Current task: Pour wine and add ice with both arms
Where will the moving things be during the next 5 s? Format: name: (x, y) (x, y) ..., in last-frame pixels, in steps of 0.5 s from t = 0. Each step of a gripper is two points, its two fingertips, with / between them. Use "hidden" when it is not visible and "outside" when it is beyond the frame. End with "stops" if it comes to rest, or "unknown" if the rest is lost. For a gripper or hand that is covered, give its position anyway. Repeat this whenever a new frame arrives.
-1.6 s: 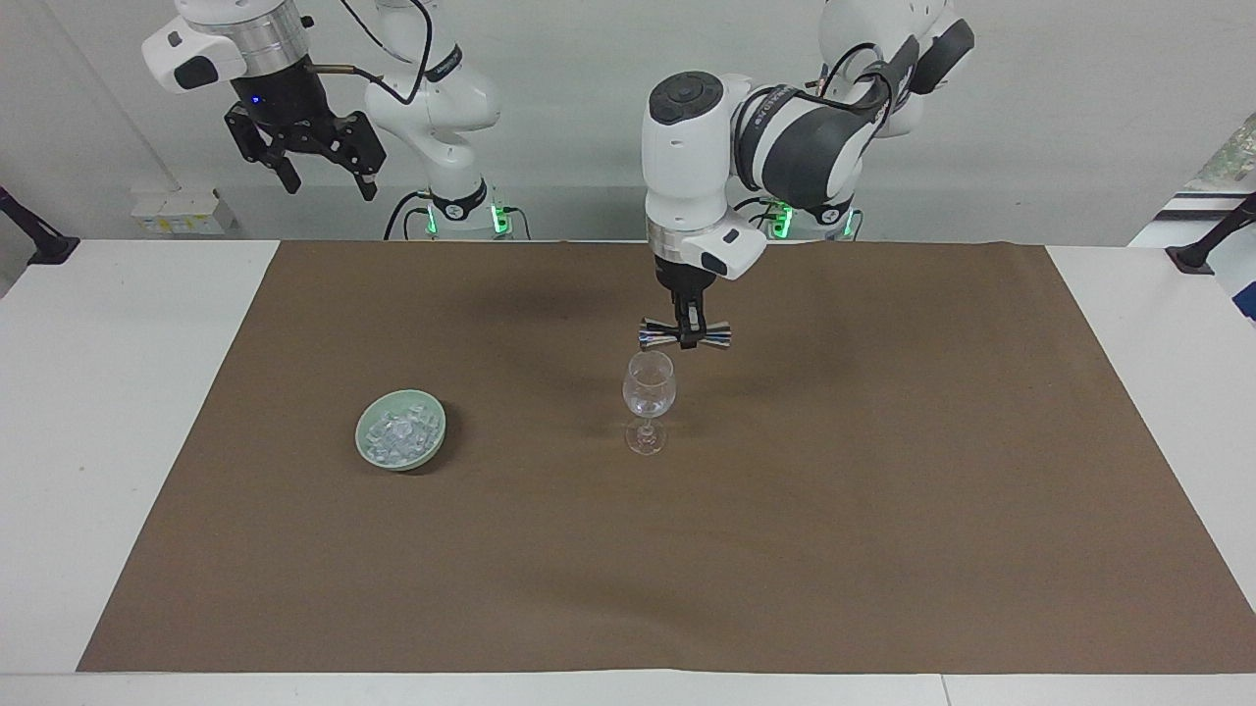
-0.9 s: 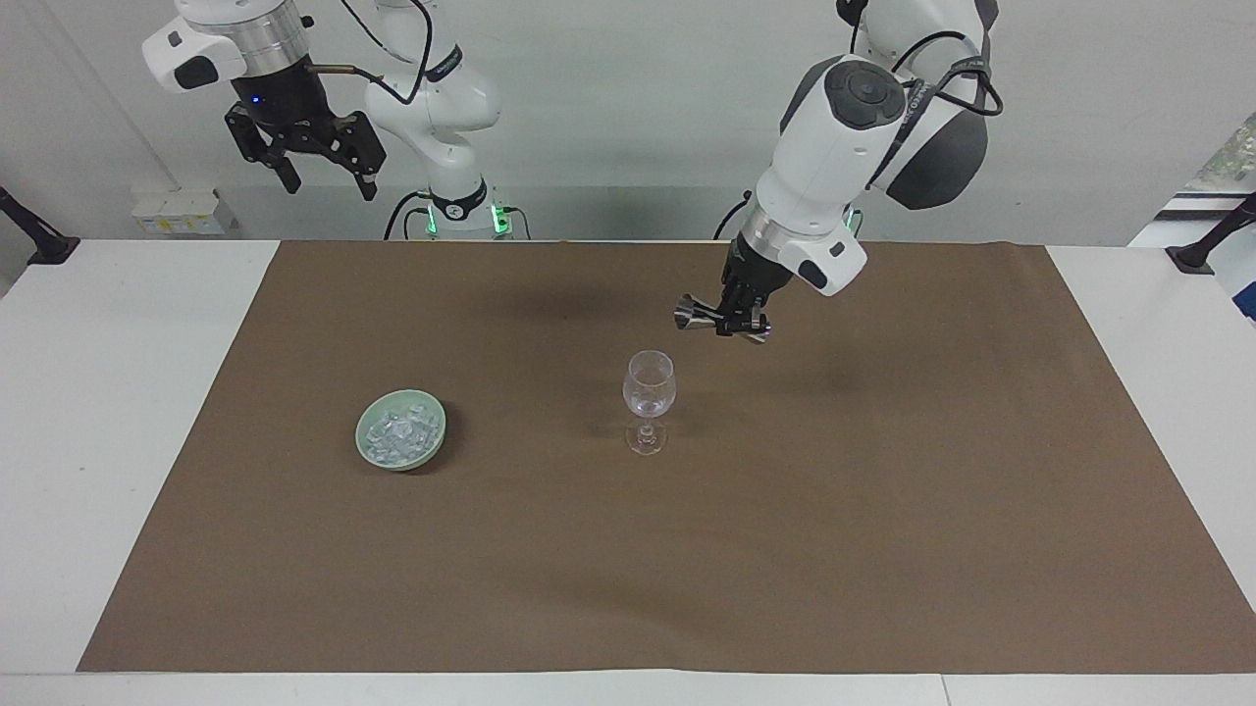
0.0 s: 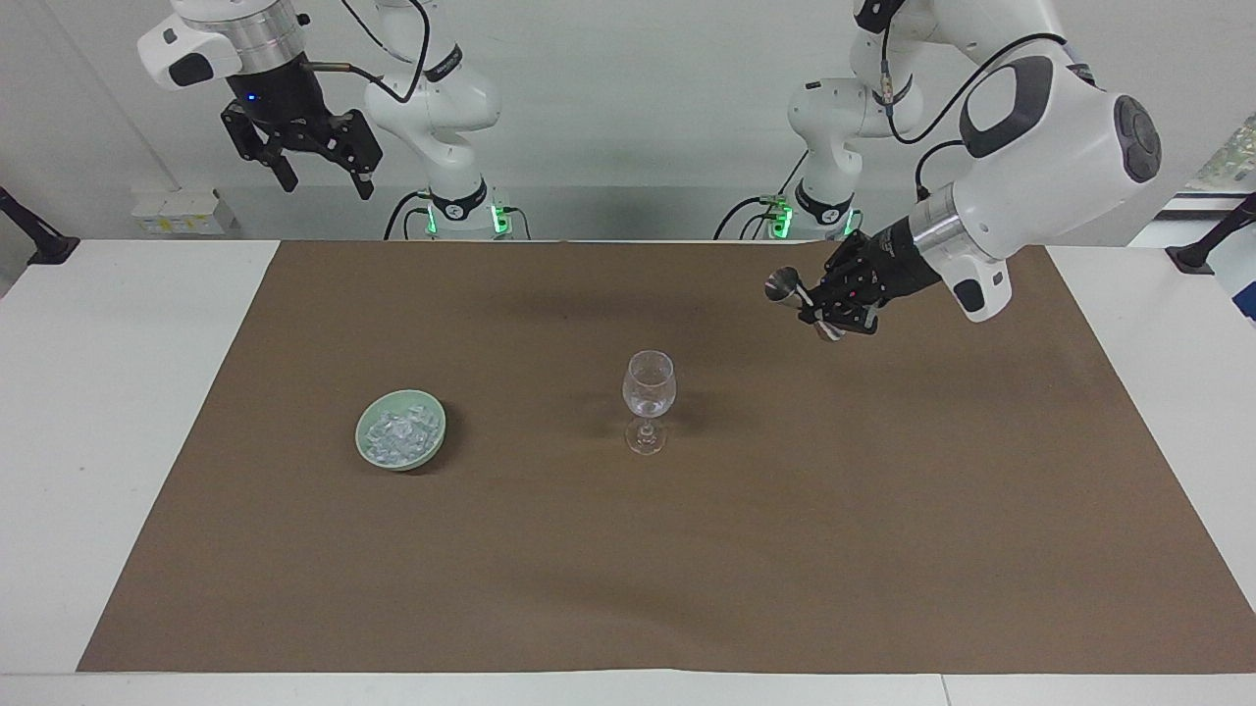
metal jigger: (805, 306) (848, 313) (877, 322) (887, 336) (901, 354) (911, 368) (911, 379) (906, 388) stops
robot's left gripper: (806, 319)/(806, 305) (847, 326)/(848, 312) (876, 337)/(875, 324) (885, 347)/(883, 334) (894, 367)/(891, 356) (907, 379)/(904, 368) (905, 391)/(903, 380) (901, 398)/(898, 387) (898, 401)/(895, 390) stops
robot's right gripper: (295, 186)/(365, 193) (295, 200)/(366, 207) (302, 261)/(372, 269) (337, 324)/(401, 330) (364, 365)/(426, 370) (376, 373)/(436, 378) (374, 391)/(435, 396) (369, 413)/(429, 416) (372, 418)/(422, 420) (373, 428)/(420, 429) (383, 430)/(412, 431)

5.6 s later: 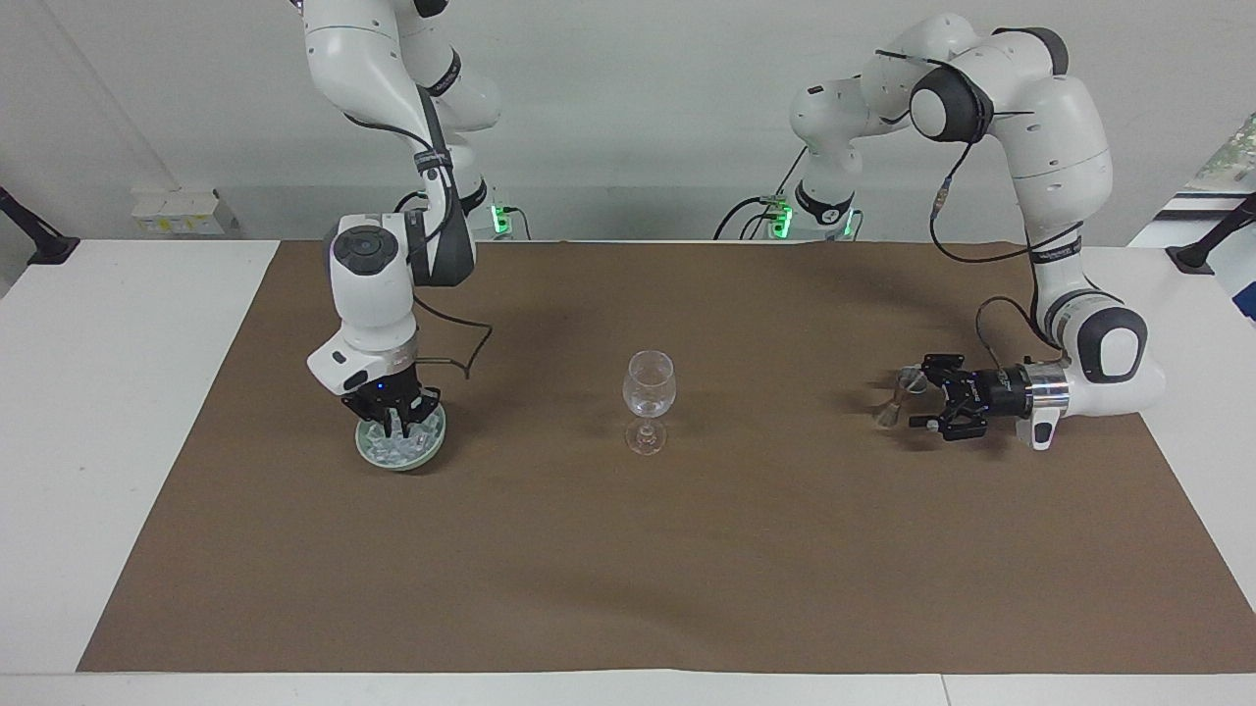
clear ice cube: (396, 428) (381, 414) (379, 366) (397, 298) (438, 296) (505, 302) (575, 314) (628, 332) (646, 352) stops
robot's left gripper: (910, 421)/(899, 379) (941, 411)/(929, 370) (985, 386)/(977, 350) (1028, 356)/(1027, 329) (1041, 316)/(1058, 302) (1014, 272)/(1057, 263) (980, 240)/(1046, 231) (945, 258)/(1014, 252) (955, 248)/(1025, 244) stops
robot's right gripper: (390, 432)/(403, 432) (375, 418)/(389, 419) (372, 371)/(388, 373) (390, 302)/(407, 303) (432, 299)/(449, 301) (495, 305)/(511, 306) (574, 320)/(590, 321) (631, 337)/(647, 338) (638, 365)/(653, 366) stops

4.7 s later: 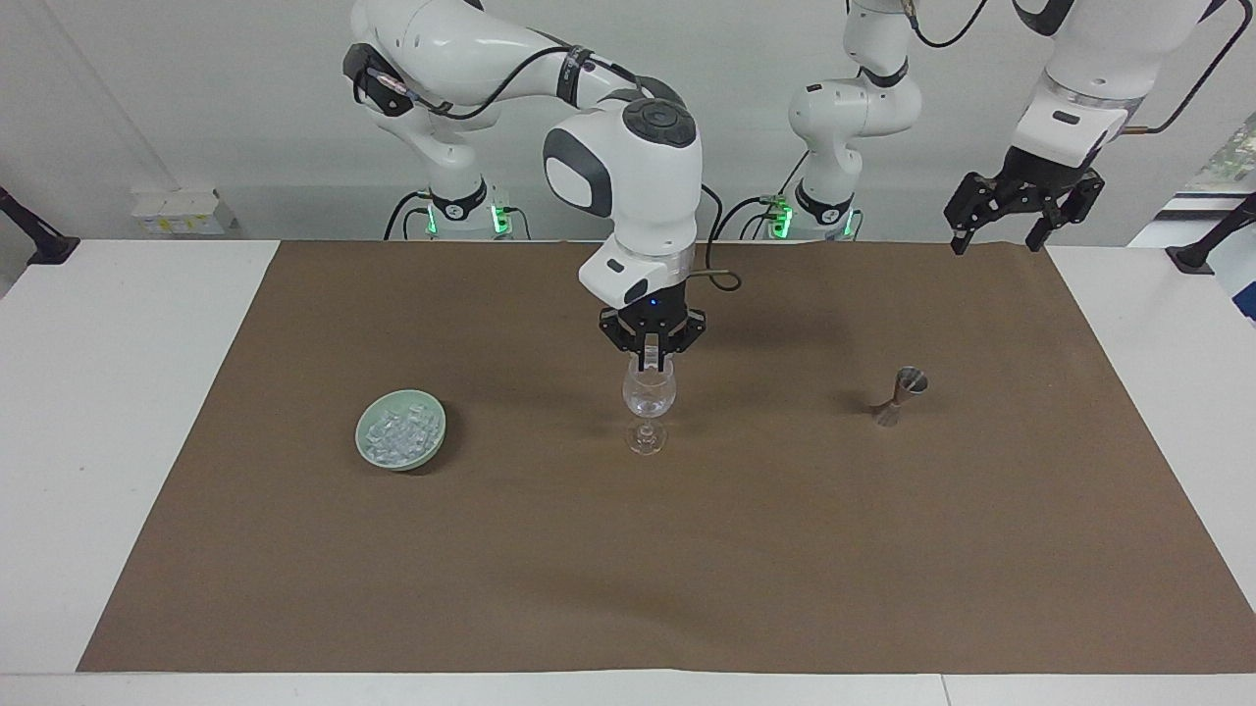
clear ice cube: (652, 359) (655, 357) (650, 398) stops
robot's left gripper: (960, 249)/(1030, 246) (960, 249)/(1030, 246) (971, 246)/(1042, 244) (975, 244)/(1047, 242) (977, 246)/(1048, 244) (981, 245)/(1053, 245) (973, 241)/(1045, 241) (969, 237)/(1040, 238) (969, 232)/(1039, 233) stops
robot's right gripper: (642, 366)/(656, 367) (638, 364)/(664, 365) (631, 363)/(671, 364) (625, 366)/(667, 367) (597, 349)/(664, 354) (527, 321)/(596, 332) (414, 264)/(481, 277) (328, 206)/(393, 219) (299, 183)/(366, 195) (290, 189)/(361, 199) (298, 194)/(368, 203)

